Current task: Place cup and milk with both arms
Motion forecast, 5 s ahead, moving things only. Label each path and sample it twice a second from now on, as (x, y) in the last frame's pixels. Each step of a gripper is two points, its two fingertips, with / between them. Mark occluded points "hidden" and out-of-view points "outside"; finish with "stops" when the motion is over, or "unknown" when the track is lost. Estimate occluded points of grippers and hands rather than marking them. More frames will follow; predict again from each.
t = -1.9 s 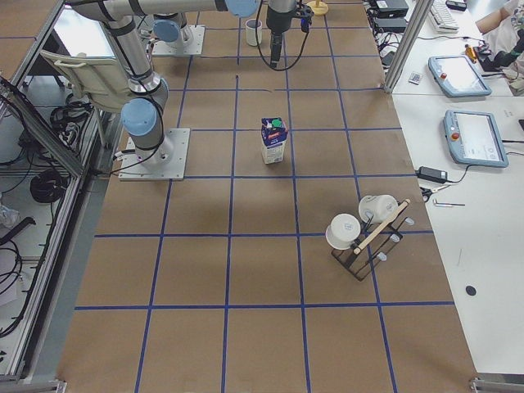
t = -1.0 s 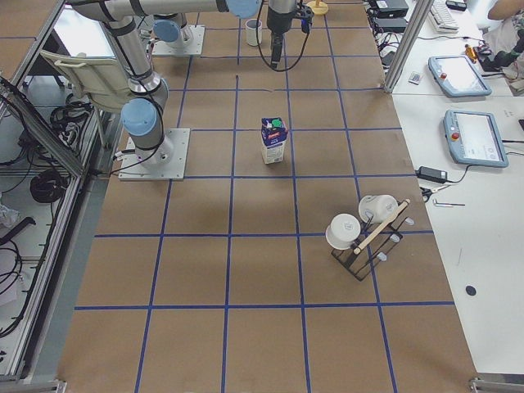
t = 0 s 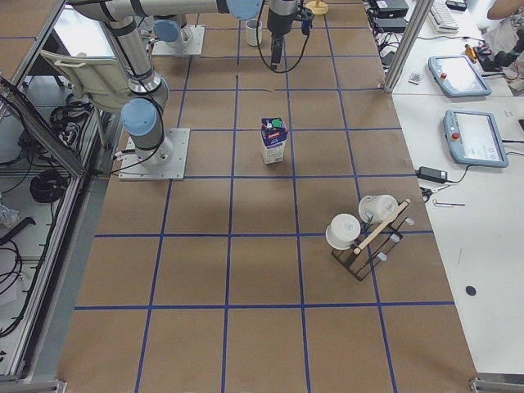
robot's left gripper: outside outside outside outside outside outside outside outside/(281, 1) (268, 15)/(272, 26) (257, 24)/(260, 35) (253, 29)/(255, 38)
robot's right gripper: (274, 52)/(273, 70) (274, 55)/(273, 72) (276, 70)/(274, 88) (275, 91)/(274, 110) (281, 105)/(283, 123) (278, 111)/(280, 129) (272, 115)/(273, 133) (271, 114)/(274, 132) (268, 114)/(271, 132) (264, 116)/(268, 134) (264, 117)/(268, 135)

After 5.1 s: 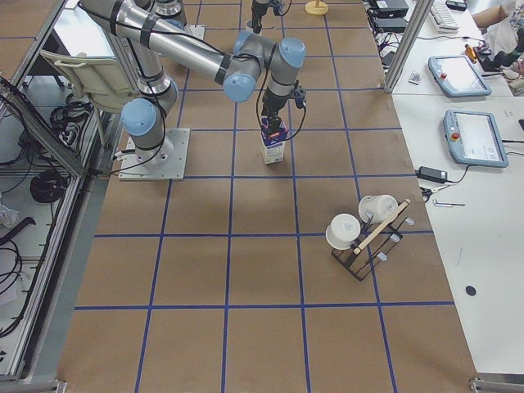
blue and white milk carton: (273, 141) (273, 141) (273, 141) (273, 141) (276, 141) (280, 140) (283, 138) (285, 135) (284, 123) (281, 112) (279, 102)
white cup: (254, 32) (258, 28) (262, 25) (271, 25) hidden hidden hidden (265, 83) stops
robot's left gripper: (253, 31)/(254, 38) (254, 34)/(254, 34) (263, 27)/(263, 28) (275, 26)/(275, 27) (289, 36)/(289, 37) (295, 54)/(296, 54) (286, 72)/(286, 73) (272, 81)/(272, 81) (269, 80)/(272, 84) (281, 48)/(290, 59) (288, 2)/(294, 13)
robot's right gripper: (264, 117)/(268, 135) (267, 117)/(271, 135) (269, 117)/(273, 135) (269, 118)/(273, 136) (272, 121)/(276, 135) (276, 125)/(278, 132) (284, 120)/(286, 127) (285, 118)/(287, 125) (284, 108)/(284, 115) (281, 93)/(280, 99) (278, 81)/(277, 88)

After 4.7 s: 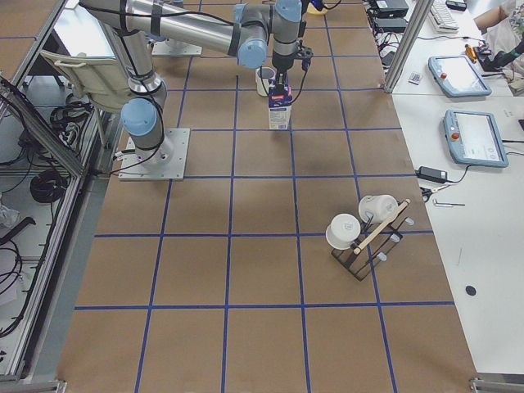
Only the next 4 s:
blue and white milk carton: (280, 107) (278, 98) (276, 89) stops
robot's left gripper: (286, 28)/(294, 39) outside outside outside stops
robot's right gripper: (279, 88)/(279, 94) (278, 77)/(277, 84) (275, 73)/(275, 79) (272, 71)/(272, 77) (275, 65)/(274, 79) (285, 61)/(285, 76) (290, 70)/(288, 86) (284, 73)/(281, 87) (278, 53)/(276, 69)

